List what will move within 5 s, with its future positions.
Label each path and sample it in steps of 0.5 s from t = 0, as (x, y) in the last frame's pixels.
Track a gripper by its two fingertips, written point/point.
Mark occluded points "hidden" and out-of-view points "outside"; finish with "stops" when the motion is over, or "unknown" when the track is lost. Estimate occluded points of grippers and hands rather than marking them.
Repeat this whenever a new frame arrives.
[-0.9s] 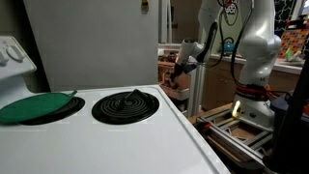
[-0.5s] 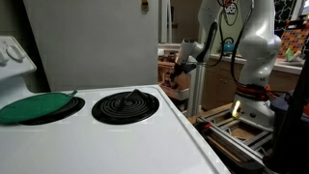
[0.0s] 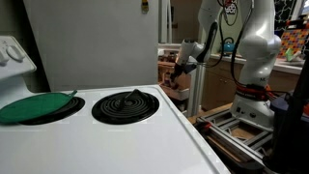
ketchup bottle: (174, 87) (173, 86) (171, 81) (170, 78) (168, 73) (167, 61) (167, 56) (167, 54) (168, 56) (170, 58) (166, 62)
gripper: (175, 80)/(172, 82) (175, 79)/(173, 81) (171, 73)/(171, 76) (171, 72)/(171, 74) (170, 68)/(172, 70) (167, 56)/(170, 56) (167, 50)/(171, 50) (167, 51)/(171, 50) (167, 51)/(171, 50) (167, 53)/(174, 52) (165, 55)/(173, 54)

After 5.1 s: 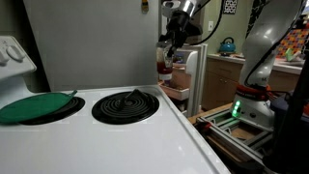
ketchup bottle: (165, 63) (157, 70) (154, 75) stops
gripper: (161, 57)/(169, 57) (155, 65)/(161, 67) (152, 70)/(157, 72) (151, 72)/(157, 75) (150, 66)/(159, 71) (156, 51)/(166, 52) (165, 35)/(175, 33) (166, 34)/(176, 31) (166, 34)/(176, 31) (169, 40)/(176, 35) (170, 38)/(177, 34)

